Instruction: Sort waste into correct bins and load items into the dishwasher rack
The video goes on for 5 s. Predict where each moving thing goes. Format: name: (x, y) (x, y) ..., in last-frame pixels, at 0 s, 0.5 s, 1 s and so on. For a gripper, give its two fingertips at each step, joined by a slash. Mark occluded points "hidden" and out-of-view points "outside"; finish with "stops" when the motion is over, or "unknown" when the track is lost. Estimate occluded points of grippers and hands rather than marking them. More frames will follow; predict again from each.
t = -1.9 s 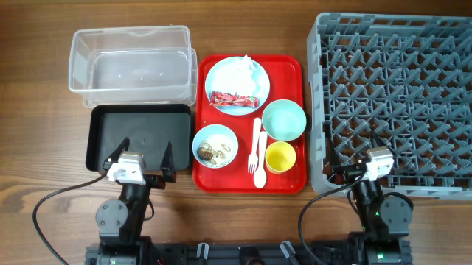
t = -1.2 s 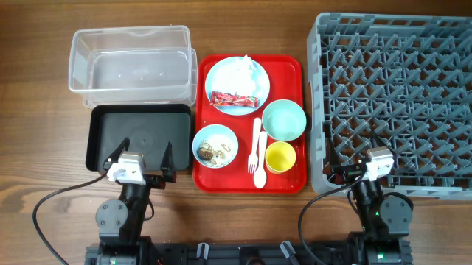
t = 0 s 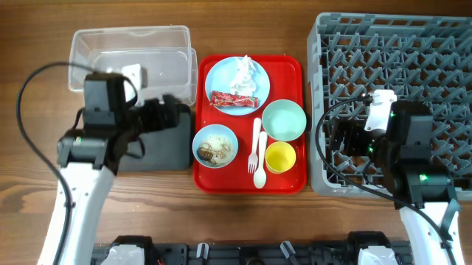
small crumpled white napkin: (244, 70) (223, 57) (203, 45) (182, 32) (162, 69) (158, 76) (158, 76) hidden hidden (158, 76) (158, 76)
large crumpled white napkin: (241, 77) (241, 76) (241, 76) (240, 75) (240, 75) (242, 73) (178, 47) hidden hidden (173, 69) (173, 69)
robot's left gripper: (143, 109)/(179, 104) (221, 59)/(252, 68) (239, 82)/(239, 82) (171, 42)/(175, 42) (202, 36)/(231, 42) (234, 73)/(245, 76) (185, 47)/(186, 47) (177, 66)/(212, 64) (231, 112)/(260, 97) (235, 111)/(261, 95) (237, 98)/(252, 89)

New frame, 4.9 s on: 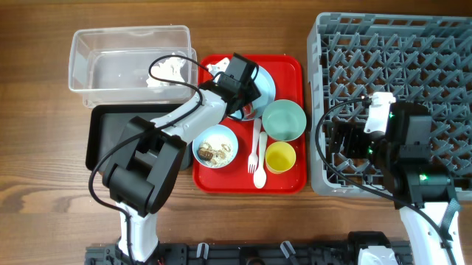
red snack wrapper: (237, 105) (237, 105) (237, 105) (169, 86) (137, 77) stops
robot's left gripper: (236, 99)/(253, 89) (236, 99)/(249, 92) (241, 96)/(241, 96) (166, 60)/(166, 60) (162, 72)/(184, 64) (221, 126)/(246, 129) (234, 148)/(242, 149) (228, 145)/(241, 148) (233, 138)/(245, 139) (238, 143)/(240, 144) (237, 140)/(237, 140)

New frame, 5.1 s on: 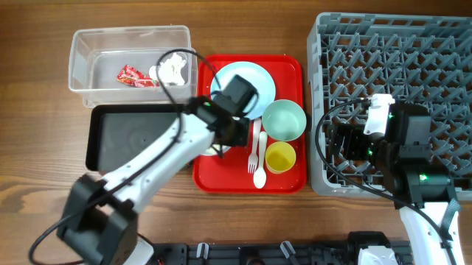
light blue bowl: (212, 135) (169, 123) (153, 124) (142, 116) (155, 115) (168, 115) (212, 124) (219, 133) stops
rice and food scraps: (212, 141) (166, 129) (145, 141) (144, 146) (145, 145) (146, 145) (137, 138) (137, 138) (137, 138) (137, 138) (140, 141)
yellow cup: (280, 157) (280, 157) (280, 157) (280, 157) (280, 157) (280, 157) (280, 157) (280, 157) (279, 156) (275, 152) (258, 83)
robot's left gripper: (235, 135)/(235, 135) (182, 116)/(182, 116) (152, 112)/(152, 112) (133, 106)/(133, 105) (131, 102)/(131, 102) (145, 100)/(145, 100) (236, 127)/(236, 127) (231, 137)/(241, 140) (261, 137)/(275, 143) (268, 156)/(268, 156) (245, 85)/(245, 85)
robot's right gripper: (328, 129)/(365, 133) (328, 129)/(365, 133) (328, 129)/(365, 133) (328, 129)/(365, 133) (328, 130)/(365, 133) (328, 130)/(365, 133) (328, 130)/(365, 133) (328, 130)/(365, 133) (328, 130)/(365, 134) (328, 130)/(365, 134) (303, 127)/(332, 124)

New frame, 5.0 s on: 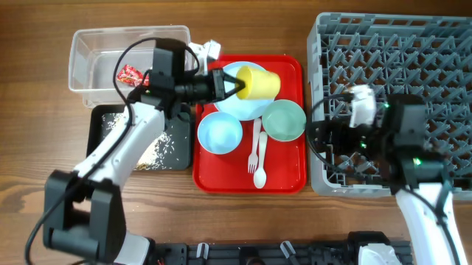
yellow cup: (258, 83) (268, 99) (274, 104) (274, 104) (274, 104) (276, 101) (319, 90) (400, 104) (470, 134) (464, 150) (463, 153)
robot's left gripper: (245, 85)/(245, 85) (257, 102)/(257, 102) (263, 107)/(263, 107) (263, 107)/(263, 107) (263, 106)/(263, 106) (258, 109)/(264, 104) (206, 111)/(221, 107) (189, 109)/(206, 105) stops
robot's right gripper: (303, 127)/(332, 124) (280, 120)/(288, 108) (277, 115)/(278, 106) (277, 114)/(278, 106) (277, 115)/(279, 107) (277, 111)/(281, 105) (308, 96)/(324, 100) (435, 97)/(458, 114) outside (462, 121)/outside (405, 63)/(435, 84)

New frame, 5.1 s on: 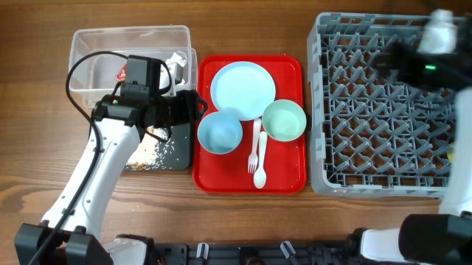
mint green bowl: (284, 120) (284, 120) (284, 120) (278, 122) (292, 93) (415, 24) hidden hidden (451, 77) stops
robot's left gripper: (186, 111)/(206, 107) (183, 114)/(204, 109) (183, 114)/(204, 109) (183, 114)/(204, 109) (183, 114)/(204, 109) (182, 114)/(204, 109) (182, 114)/(204, 109) (182, 114)/(204, 109) (182, 114)/(204, 109) (151, 134)/(180, 120) (126, 141)/(156, 118)
robot's right gripper: (365, 63)/(397, 74) (281, 99)/(311, 90) (277, 114)/(303, 108) (292, 121)/(297, 119) (308, 100)/(308, 100) (459, 19)/(459, 19) outside outside (442, 50)/outside (303, 77)/(330, 78) (237, 126)/(256, 124)

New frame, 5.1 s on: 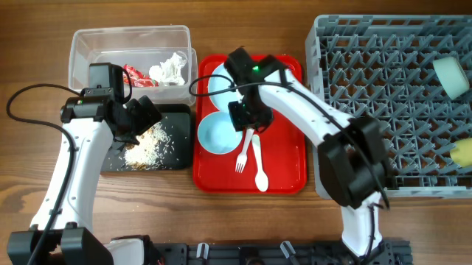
light blue plate: (240, 88) (240, 88) (241, 86) (241, 85) (241, 85) (241, 85) (241, 85) (241, 85) (290, 56) (359, 27) (373, 63)
light blue bowl: (220, 132) (221, 132) (268, 72) hidden (443, 41) hidden hidden (409, 63) hidden hidden hidden
robot's right gripper: (239, 130)/(252, 128) (241, 129)/(247, 129) (252, 116)/(253, 116) outside (456, 35)/(456, 35) (427, 54)/(443, 51) (354, 35)/(386, 34) (262, 84)/(283, 86) (273, 90)/(273, 90) (438, 9)/(438, 9) (383, 49)/(409, 48)

